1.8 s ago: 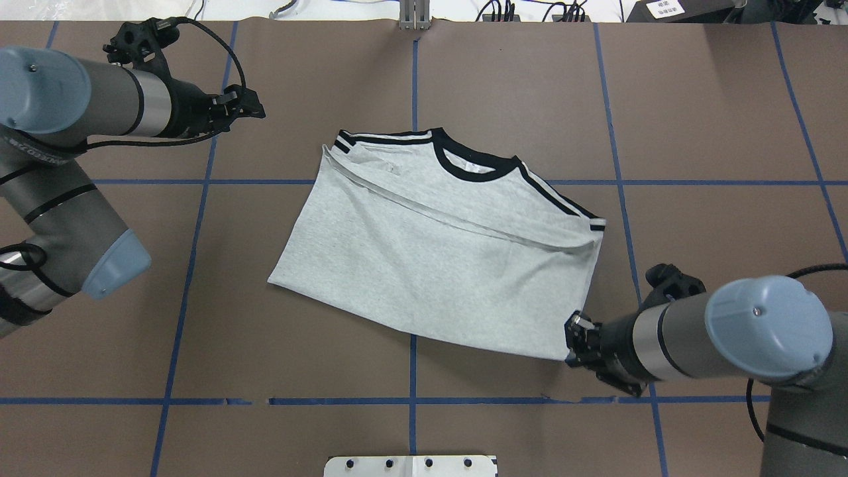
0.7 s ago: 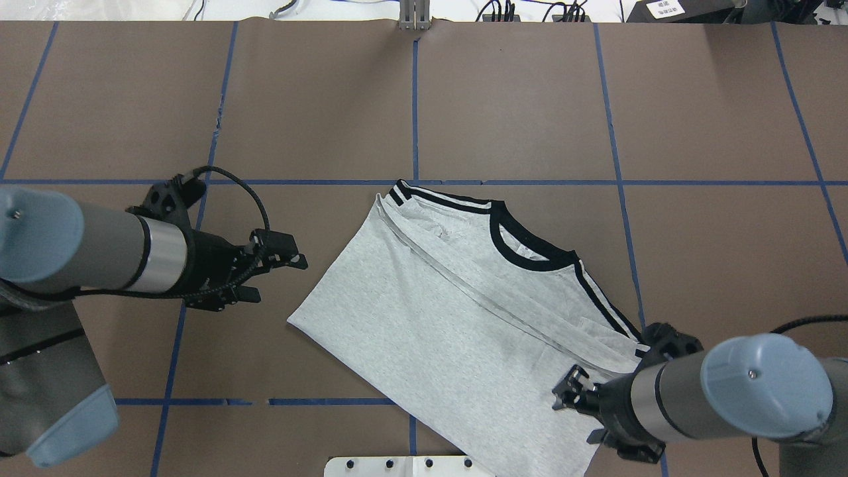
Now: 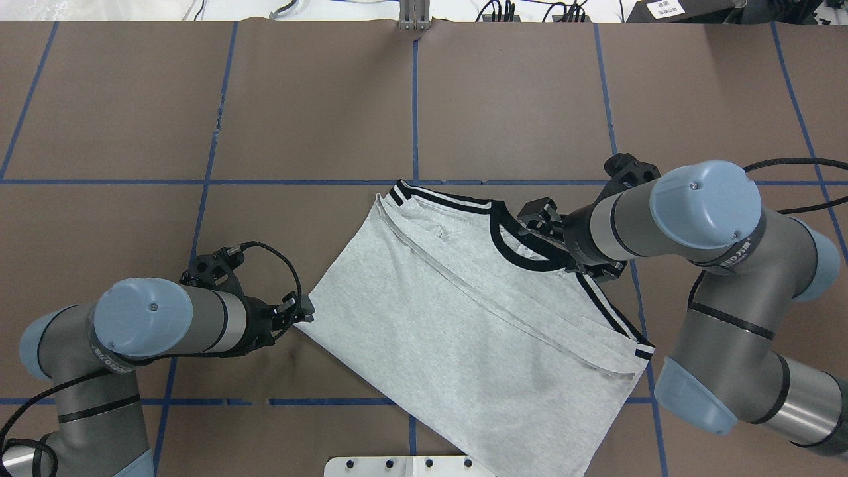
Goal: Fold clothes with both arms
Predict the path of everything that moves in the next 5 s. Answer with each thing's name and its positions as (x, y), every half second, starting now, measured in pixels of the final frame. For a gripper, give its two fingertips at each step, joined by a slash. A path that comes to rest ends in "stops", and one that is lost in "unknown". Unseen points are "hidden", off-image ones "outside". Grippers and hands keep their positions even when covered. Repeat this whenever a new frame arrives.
grey T-shirt with black trim: (480, 329) (480, 329) (480, 329) (480, 329) (480, 329) (480, 329) (478, 328) (450, 310) (417, 264) (397, 229) (396, 229)
robot's left gripper: (274, 338)/(312, 315) (278, 328)/(307, 311) (284, 325)/(309, 311) (290, 323)/(310, 311) (289, 322)/(309, 310) (288, 326)/(309, 314) (297, 318)/(298, 318) (284, 262)/(285, 261) (300, 134)/(301, 134) (330, 85)/(331, 84) (331, 82)/(340, 77)
robot's right gripper: (523, 231)/(566, 266) (517, 218)/(559, 252) (518, 216)/(560, 249) (518, 215)/(560, 249) (519, 215)/(561, 249) (520, 215)/(561, 248) (520, 214)/(561, 248) (521, 211)/(562, 245) (513, 208)/(554, 242) (502, 208)/(543, 241) (481, 216)/(523, 246)

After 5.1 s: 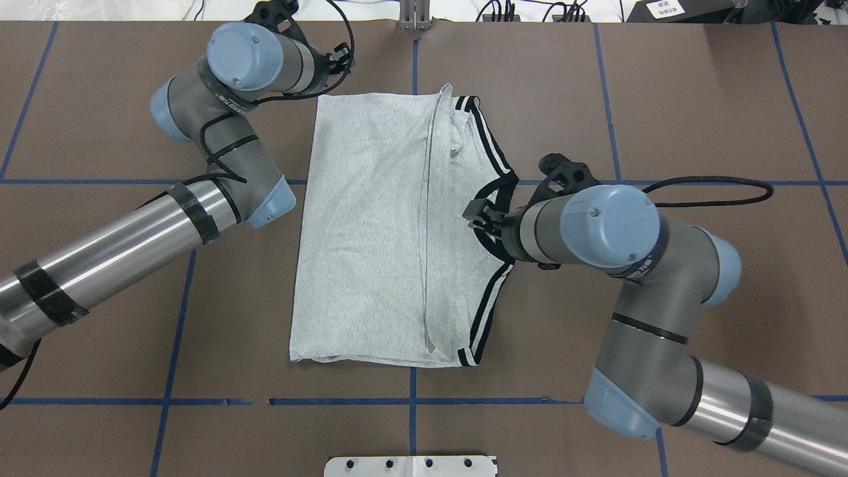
robot's left gripper: (329, 83)/(345, 73) (305, 91)/(329, 77) (290, 97)/(313, 82) stops
robot's right gripper: (473, 224)/(517, 252) (438, 282)/(490, 288) (413, 313)/(463, 304) (407, 314)/(456, 304) (421, 317)/(469, 306) (432, 318)/(479, 307) (480, 321)/(528, 307) (528, 313)/(577, 297) (496, 294)/(546, 277) (443, 257)/(490, 241) (435, 238)/(480, 222)

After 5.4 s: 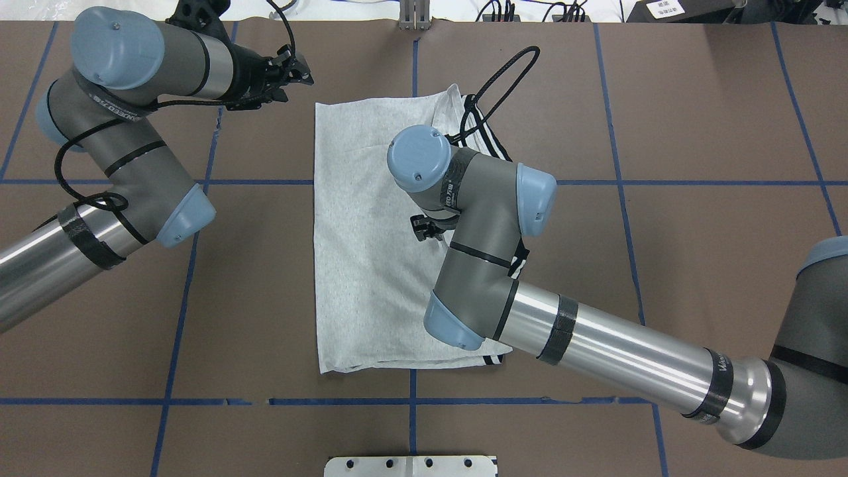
robot's right gripper: (441, 236)/(485, 220) (444, 236)/(488, 220) (441, 235)/(485, 219) (444, 237)/(488, 221) (456, 232)/(500, 216) (491, 222)/(536, 205) (471, 224)/(519, 213) (448, 256)/(496, 272) (443, 282)/(483, 312) (452, 304)/(491, 337) (460, 311)/(499, 344)

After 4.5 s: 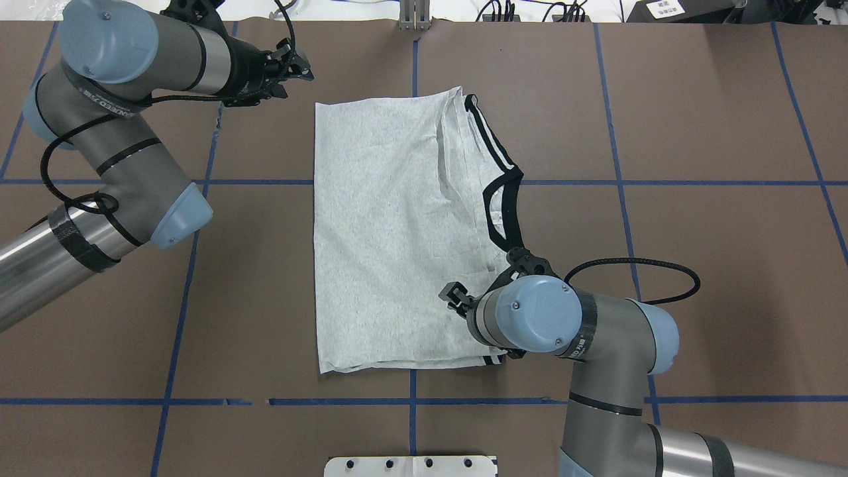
grey T-shirt with black trim: (412, 235) (412, 235) (412, 235) (412, 235) (412, 235) (412, 237) (413, 242) (414, 249) (415, 257) stops
robot's left gripper: (287, 92)/(311, 76) (286, 92)/(311, 75) (286, 92)/(310, 76) (285, 91)/(310, 75) (282, 90)/(307, 74) (280, 91)/(305, 74) (266, 126)/(291, 108) (287, 230)/(310, 210) (288, 320)/(314, 298) (300, 378)/(326, 355) (304, 402)/(330, 381)
robot's right gripper: (452, 305)/(492, 337) (460, 312)/(500, 344) (463, 317)/(502, 349) (468, 324)/(496, 347) (473, 332)/(485, 342) (474, 335)/(477, 338) (474, 340)/(477, 342) (469, 357)/(472, 360) stops

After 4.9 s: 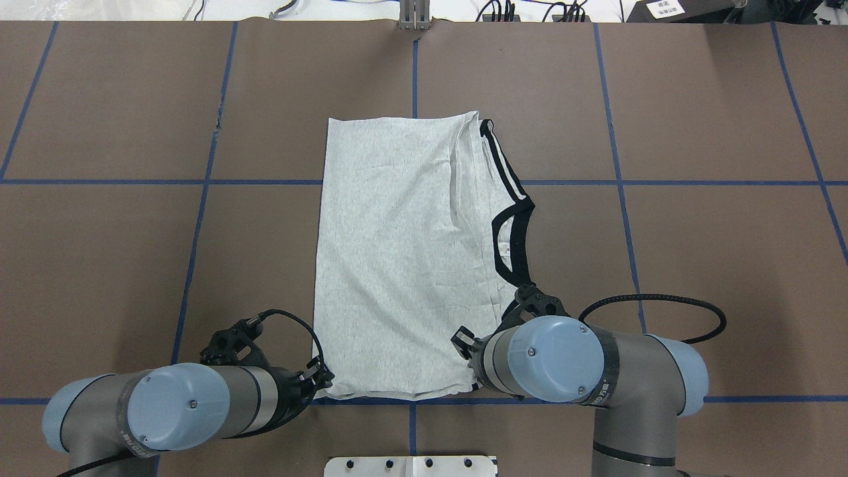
grey T-shirt with black trim: (415, 258) (415, 258) (415, 258) (415, 259) (417, 259) (423, 272) (427, 284) (428, 268) (428, 241) (429, 235) (429, 232)
robot's left gripper: (303, 401)/(329, 380) (306, 404)/(331, 384) (308, 403)/(331, 386) (313, 401)/(329, 389) (324, 394)/(325, 394) (342, 393)/(343, 392) (348, 400)/(349, 399) (343, 333)/(344, 332) (342, 241)/(343, 240) (340, 202)/(341, 201) (338, 195)/(339, 195)
robot's right gripper: (472, 363)/(476, 366) (472, 363)/(476, 366) (474, 363)/(477, 366) (474, 363)/(477, 366) (476, 363)/(479, 366) (480, 374)/(483, 377) (494, 393)/(498, 396) (500, 313)/(503, 317) (484, 233)/(487, 237) (477, 203)/(480, 207) (469, 187)/(471, 191)

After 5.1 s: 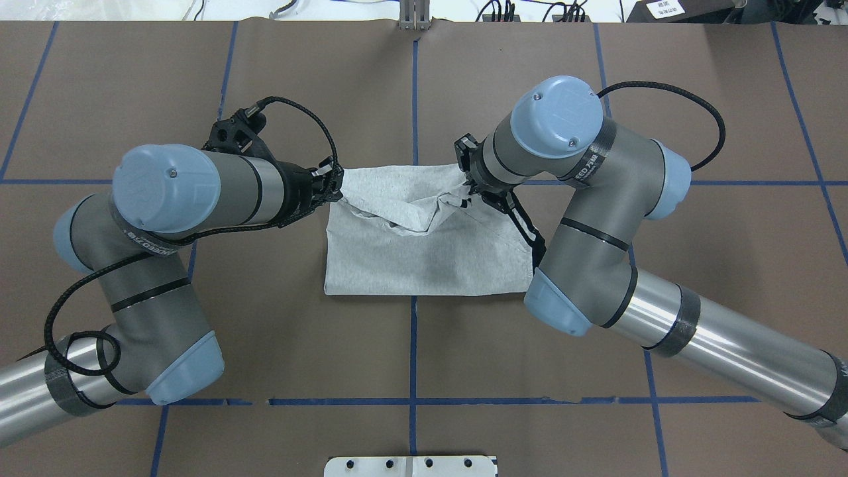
robot's left gripper: (338, 194)/(339, 193) (336, 165)/(338, 164) (296, 116)/(313, 104) (262, 114)/(281, 109) (146, 84)/(168, 87) outside/(4, 44) outside outside outside outside outside
robot's right gripper: (468, 185)/(471, 189) (464, 164)/(480, 183) (489, 105)/(524, 137) (547, 102)/(588, 123) (673, 101)/(719, 109) (812, 111)/outside outside outside outside outside outside

